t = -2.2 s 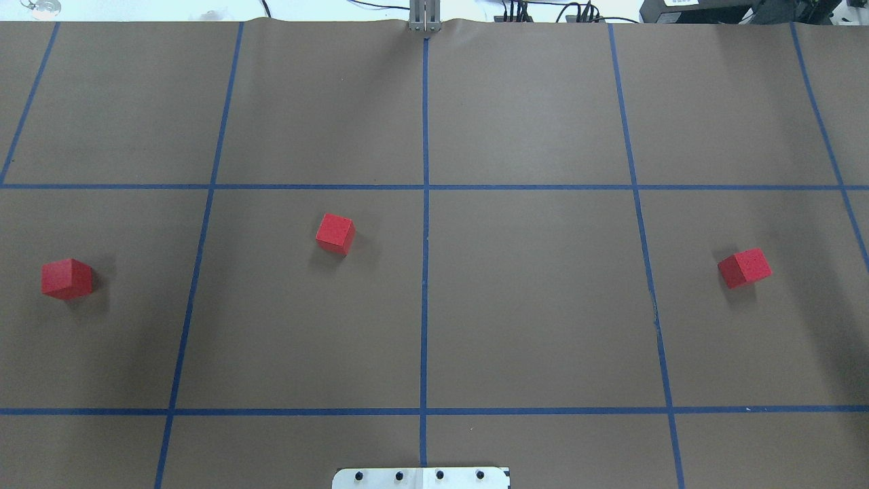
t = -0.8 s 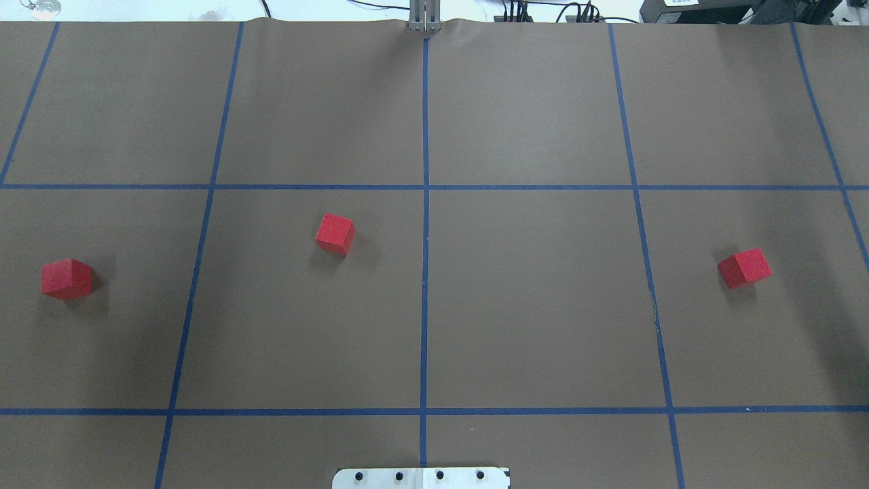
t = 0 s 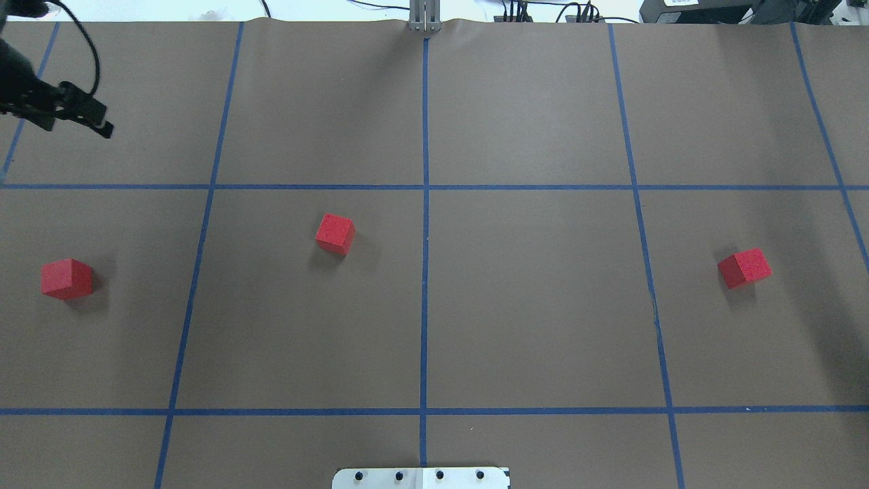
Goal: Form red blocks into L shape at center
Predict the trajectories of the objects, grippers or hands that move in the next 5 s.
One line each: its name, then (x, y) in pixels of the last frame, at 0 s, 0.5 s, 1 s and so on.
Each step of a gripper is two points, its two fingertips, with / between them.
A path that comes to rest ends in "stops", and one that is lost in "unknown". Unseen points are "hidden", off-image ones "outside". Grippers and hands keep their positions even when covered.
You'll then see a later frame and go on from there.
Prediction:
red cube: (335, 234) (335, 234) (335, 234) (335, 234) (335, 234) (335, 234) (335, 234) (337, 234) (344, 220) (352, 205) (394, 185)
robot's left gripper: (49, 126)/(103, 134) (203, 164)/(259, 164) (281, 197)/(335, 196) (309, 202)/(358, 202) (313, 211)/(361, 212) (314, 222)/(362, 223) (315, 229)/(362, 231) (320, 240)/(357, 241) (325, 240)/(352, 241) (336, 213)/(365, 213) (383, 191)/(412, 188)

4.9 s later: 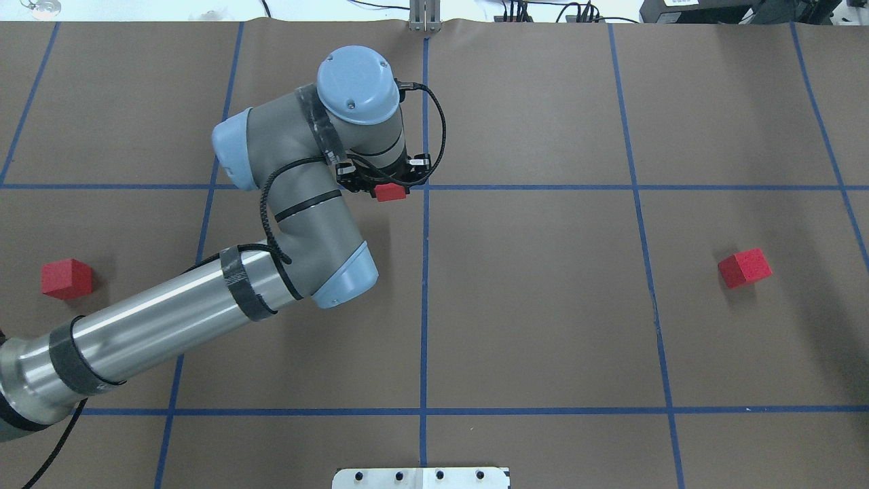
red cube: (390, 185) (412, 189) (421, 199) (422, 205) stops
robot's left gripper: (374, 193)/(404, 190) (399, 197)/(427, 194) (408, 208)/(435, 205) (408, 214)/(435, 212) (415, 215)/(442, 212) (415, 215)/(442, 214) (413, 214)/(440, 214) (408, 212)/(444, 212) (397, 179)/(448, 176) (382, 148)/(436, 143) (367, 148)/(421, 143)
robot's right gripper: outside outside outside outside outside outside outside outside outside (843, 181)/outside (781, 201)/(830, 198)

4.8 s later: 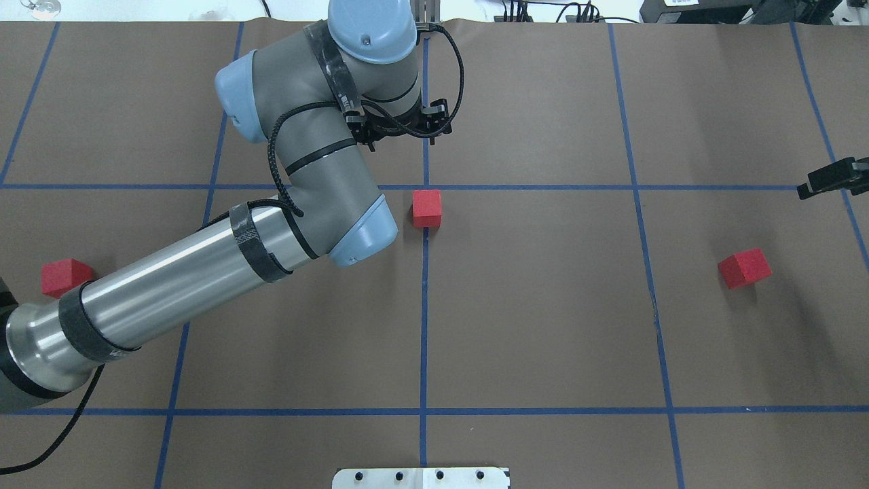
red cube: (744, 268) (744, 268) (744, 268) (744, 268) (744, 268) (743, 268) (741, 269) (729, 236) (686, 206) (586, 198) (481, 236)
robot's left gripper: (375, 145)/(429, 140) (362, 152)/(416, 146) (356, 156)/(409, 150) (356, 157)/(409, 151) (357, 160)/(411, 153) (358, 159)/(412, 152) (358, 157)/(412, 149) (355, 153)/(410, 145) (293, 147)/(348, 143) (179, 113)/(235, 115) (114, 90)/(172, 96)
robot's right gripper: (803, 193)/(852, 189) (758, 217)/(807, 214) (743, 247)/(792, 242) (735, 269)/(783, 261) (736, 275)/(783, 264) (728, 276)/(773, 265) (727, 274)/(760, 266) (731, 256)/(757, 250) (681, 196)/(709, 192) (570, 198)/(599, 193) (455, 244)/(486, 240)

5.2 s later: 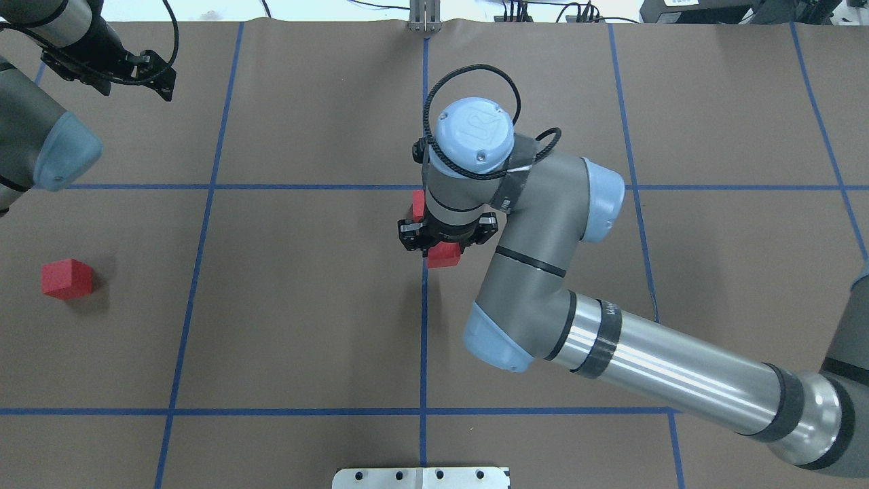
red cube: (443, 250) (425, 251) (420, 249) (423, 245) (425, 243) (426, 241) (427, 238) stops
robot's right gripper: (430, 250)/(460, 247) (401, 251)/(431, 249) (407, 249)/(436, 248) (409, 246)/(438, 245) (414, 244)/(443, 243) (415, 241)/(443, 240) (415, 239)/(443, 238) stops

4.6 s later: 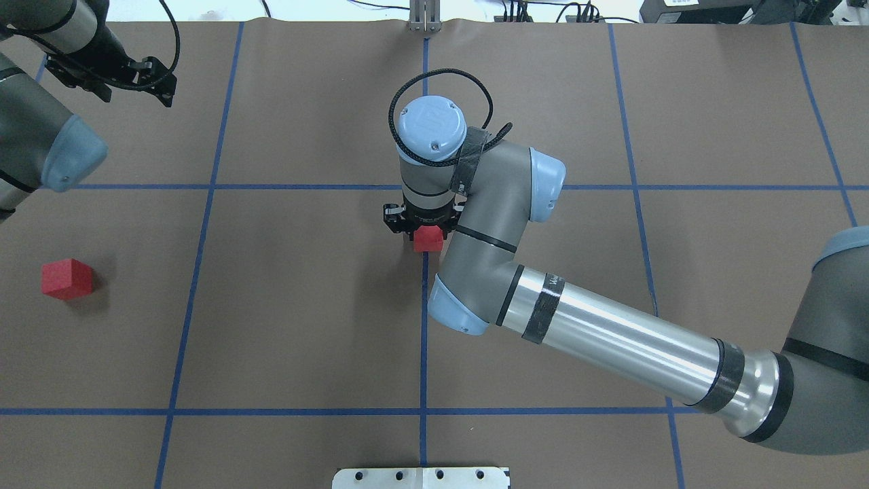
robot's left gripper: (111, 97)/(168, 103) (110, 97)/(167, 103) (110, 97)/(166, 103) (109, 98)/(166, 104) (109, 97)/(165, 103) (82, 114)/(138, 123) (21, 167)/(78, 167) (1, 206)/(57, 194) (28, 247)/(81, 232) (17, 263)/(72, 248) (24, 270)/(79, 256)
robot's right gripper: (415, 234)/(443, 233) (415, 234)/(443, 233) (415, 234)/(443, 233) (408, 231)/(445, 229) (398, 203)/(449, 204) (421, 153)/(478, 160) (516, 114)/(573, 116) (585, 102)/(639, 95) stops

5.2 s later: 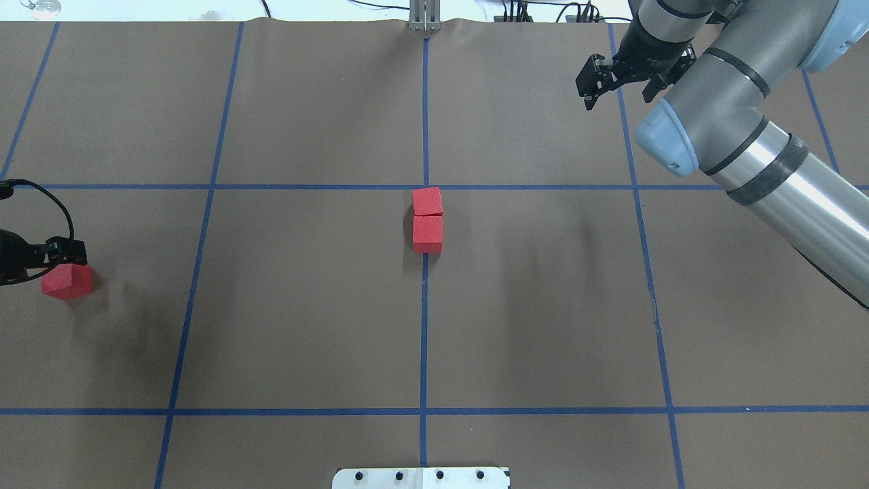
red cube: (67, 278) (67, 278) (67, 278) (72, 280) (77, 270) (143, 220) (248, 185) (296, 181) (343, 177) hidden hidden
robot's left gripper: (27, 273)/(82, 260) (35, 282)/(90, 270) (39, 287)/(93, 275) (48, 285)/(88, 276) (59, 275)/(91, 269) (123, 220)/(155, 218) (231, 187)/(262, 176) (310, 183)/(327, 161) (344, 187)/(352, 162) (359, 205)/(366, 181) (375, 210)/(381, 185)
robot's right gripper: (589, 105)/(643, 99) (589, 105)/(643, 99) (588, 105)/(642, 99) (587, 106)/(641, 99) (587, 107)/(641, 100) (590, 109)/(643, 102) (594, 112)/(647, 106) (598, 109)/(652, 103) (604, 98)/(658, 92) stops

